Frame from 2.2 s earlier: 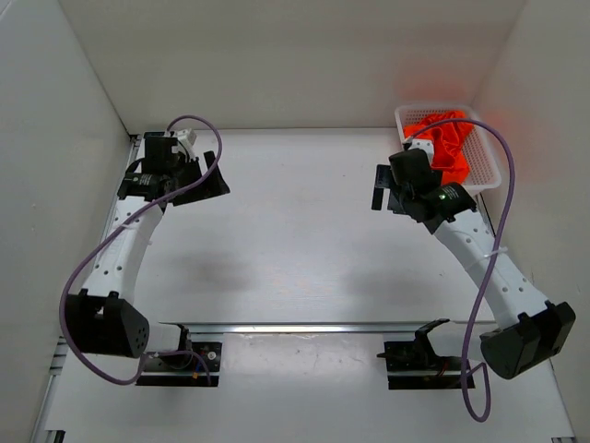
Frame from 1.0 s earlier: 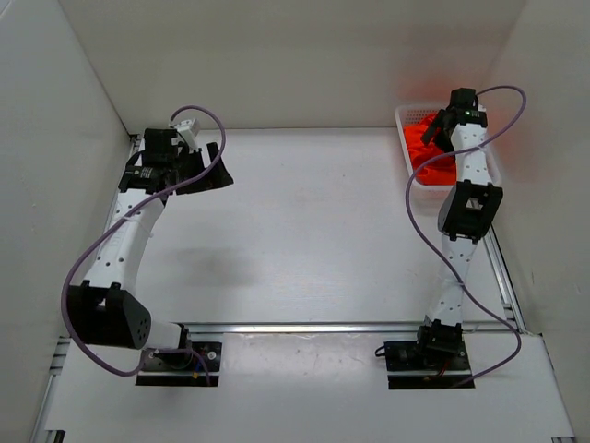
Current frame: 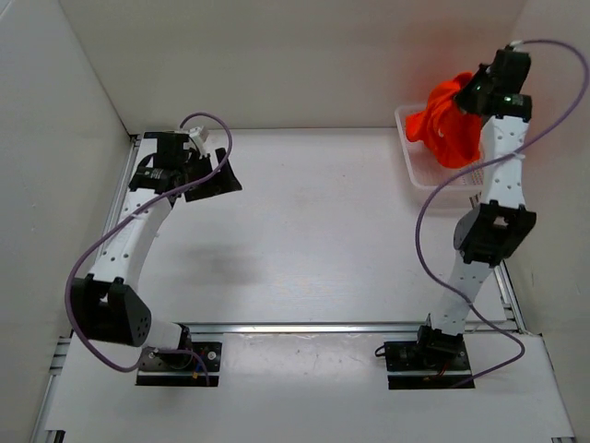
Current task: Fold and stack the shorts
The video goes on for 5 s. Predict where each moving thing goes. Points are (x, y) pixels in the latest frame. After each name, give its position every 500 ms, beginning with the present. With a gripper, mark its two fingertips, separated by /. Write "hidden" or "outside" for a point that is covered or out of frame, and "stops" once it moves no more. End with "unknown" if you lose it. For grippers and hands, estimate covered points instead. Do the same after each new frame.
orange shorts: (446, 123) (357, 143) (294, 235) (294, 235) (296, 232) (303, 211) (307, 187) (306, 179) (303, 205) (304, 218) (305, 230)
robot's left gripper: (214, 193)/(240, 186) (187, 192)/(214, 181) (214, 210)/(241, 202) (232, 246)/(258, 236) (249, 254)/(249, 254) (217, 178)/(217, 178) (187, 142)/(187, 142) (193, 99)/(193, 99) (206, 220)/(225, 206) (204, 249)/(224, 235) (219, 282)/(229, 275)
robot's right gripper: (453, 97)/(455, 98) (362, 101)/(364, 101) (354, 211)/(369, 214) (331, 242)/(358, 243) (335, 228)/(335, 228) (369, 163)/(369, 163) (395, 163)/(395, 163) (394, 101)/(394, 101) (382, 227)/(404, 240) (383, 247)/(404, 262) (369, 265)/(397, 277)

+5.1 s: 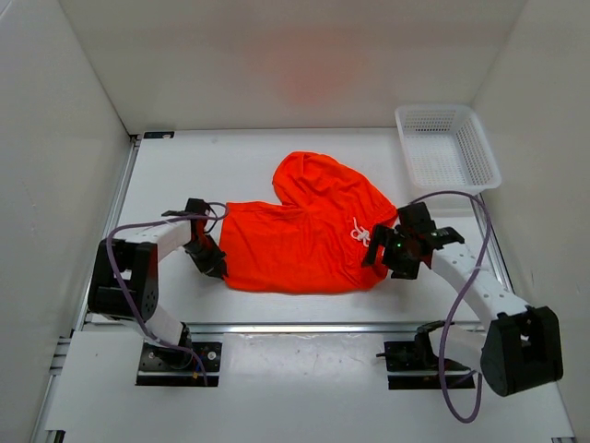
orange shorts: (305, 233) (300, 203) (294, 168) (288, 220) (287, 227) (287, 227) (288, 228) (293, 229) (297, 231) (300, 211) (301, 214)
robot's left gripper: (225, 277)/(226, 276) (225, 248)/(225, 248) (195, 137)/(195, 137) (198, 235)/(211, 224) (194, 224)/(208, 213) (194, 225)/(208, 214) (194, 226)/(208, 215) (194, 238)/(209, 227) (202, 272)/(213, 262) (206, 248)/(206, 248) (202, 234)/(202, 234)
robot's right gripper: (362, 265)/(390, 274) (359, 246)/(359, 246) (357, 145)/(357, 145) (352, 264)/(375, 268) (330, 248)/(343, 252) (329, 253)/(334, 254) (344, 245)/(344, 245) (349, 268)/(379, 277) (340, 283)/(365, 294) (350, 266)/(350, 266) (363, 259)/(363, 259)

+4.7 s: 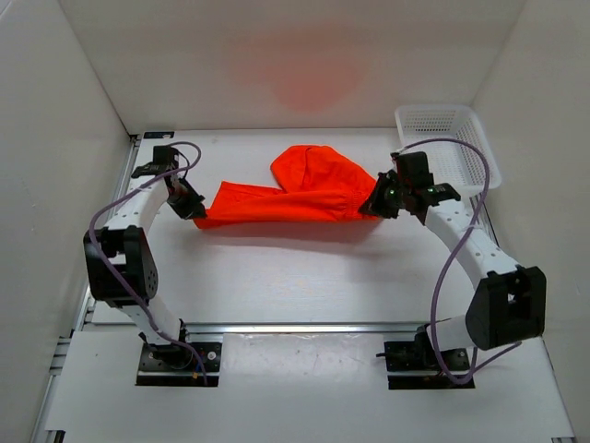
orange shorts: (302, 191) (299, 237) (299, 238) (299, 238) (299, 238) (299, 238) (297, 238) (291, 238) (284, 237) stops
robot's left gripper: (204, 216)/(204, 216) (189, 259)/(211, 241) (239, 166)/(258, 159) (268, 188)/(287, 183) (277, 182)/(287, 179) (279, 179)/(282, 178) (262, 182)/(283, 175) (270, 185)/(270, 185) (241, 176)/(241, 176) (221, 217)/(243, 209) (246, 171)/(266, 165)
robot's right gripper: (360, 211)/(360, 211) (361, 287)/(389, 297) (381, 218)/(399, 228) (380, 210)/(398, 221) (377, 211)/(398, 223) (375, 210)/(397, 222) (375, 215)/(390, 221) (380, 216)/(382, 217) (380, 210)/(382, 211) stops

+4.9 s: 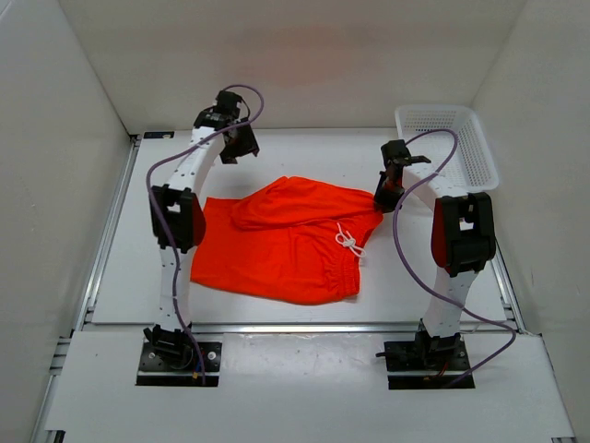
orange shorts: (284, 242) (284, 242) (283, 243) (282, 244) (283, 239) (279, 225) (276, 221) (275, 206) (274, 210) stops
robot's left gripper: (238, 163)/(257, 156) (270, 191)/(270, 191) (228, 159)/(241, 153) (242, 183)/(258, 177) (256, 186)/(256, 186) (227, 130)/(227, 130) (212, 128)/(212, 128) (205, 99)/(205, 99) (184, 120)/(207, 105) (183, 225)/(204, 209) (193, 280)/(210, 261)
robot's right gripper: (378, 211)/(380, 212) (378, 210)/(380, 211) (375, 208)/(377, 209) (374, 206)/(376, 206) (373, 198)/(376, 199) (372, 182)/(375, 183) (369, 182)/(372, 182) (361, 166)/(367, 167) (352, 155)/(381, 162) (352, 239)/(374, 249) (342, 237)/(357, 247)

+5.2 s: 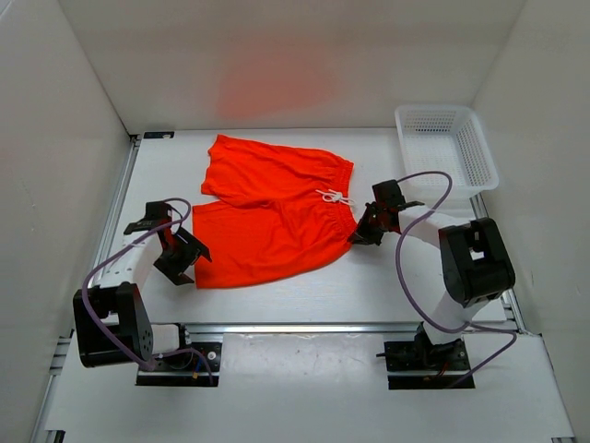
orange shorts: (273, 212) (288, 226) (291, 222) (296, 199) (292, 185) (301, 186) (301, 186) (302, 186) (300, 183) (294, 175) (285, 178)
robot's left gripper: (193, 280)/(209, 260) (208, 293)/(224, 275) (213, 288)/(213, 288) (210, 179)/(210, 179) (223, 126)/(223, 126) (223, 141)/(242, 124) (215, 192)/(236, 177) (229, 201)/(233, 198) (232, 198)/(232, 198) (211, 171)/(211, 171) (195, 172)/(195, 172)
robot's right gripper: (350, 240)/(350, 240) (372, 273)/(373, 274) (374, 275)/(375, 276) (378, 250)/(379, 251) (378, 201)/(379, 202) (376, 167)/(398, 183) (366, 215)/(391, 232) (354, 209)/(375, 228) (358, 203)/(367, 216) (356, 180)/(357, 182) (357, 191)/(359, 193)

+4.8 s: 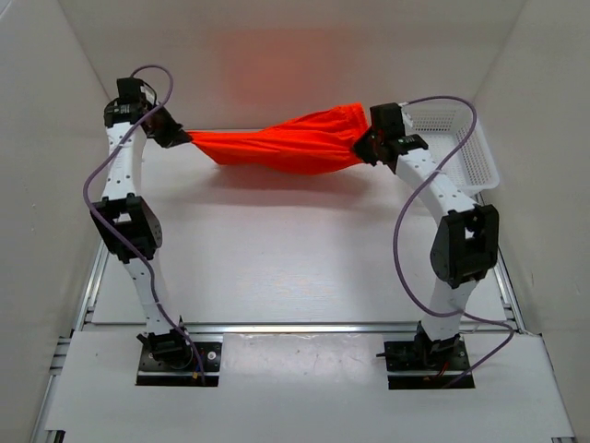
orange shorts: (291, 144) (278, 223) (279, 227) (280, 227) (289, 230) (293, 232) (289, 233) (287, 229) (309, 224) (308, 223) (301, 223)
robot's left gripper: (190, 139)/(190, 139) (192, 235)/(203, 226) (176, 219)/(198, 200) (178, 220)/(201, 202) (180, 221)/(203, 204) (199, 212)/(224, 200) (198, 211)/(223, 199) (199, 221)/(223, 210) (202, 241)/(227, 229) (224, 224)/(224, 224) (238, 229)/(238, 229)
robot's right gripper: (354, 151)/(356, 152) (353, 251)/(377, 266) (361, 225)/(376, 231) (363, 221)/(363, 221) (375, 226)/(375, 227) (377, 237)/(405, 251) (365, 248)/(382, 261) (370, 248)/(370, 248) (394, 214)/(394, 214) (361, 199)/(361, 199) (327, 194)/(327, 194)

